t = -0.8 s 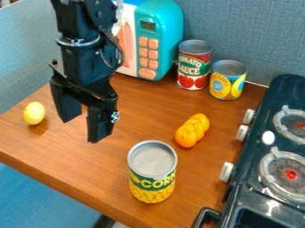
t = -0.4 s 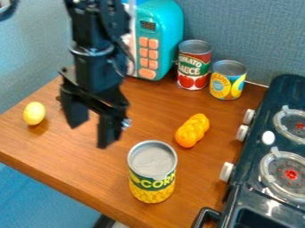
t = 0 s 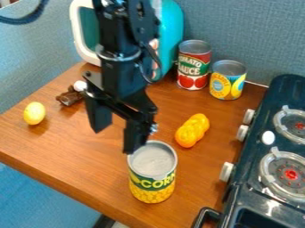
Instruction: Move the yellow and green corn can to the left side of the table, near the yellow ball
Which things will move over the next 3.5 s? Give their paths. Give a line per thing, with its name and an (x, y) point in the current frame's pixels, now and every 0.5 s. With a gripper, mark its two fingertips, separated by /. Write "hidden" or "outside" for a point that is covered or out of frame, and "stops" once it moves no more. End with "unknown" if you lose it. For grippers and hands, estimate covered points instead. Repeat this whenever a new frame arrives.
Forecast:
yellow and green corn can: (152, 172) (152, 172) (152, 172) (152, 172) (125, 159) (90, 141) (67, 128) (67, 128)
black robot gripper: (103, 129)/(132, 150) (136, 146)/(167, 165) (144, 156)/(176, 176) (142, 160)/(172, 181) (113, 148)/(141, 166) (77, 130)/(104, 146) (57, 113)/(83, 126) (64, 101)/(91, 113)

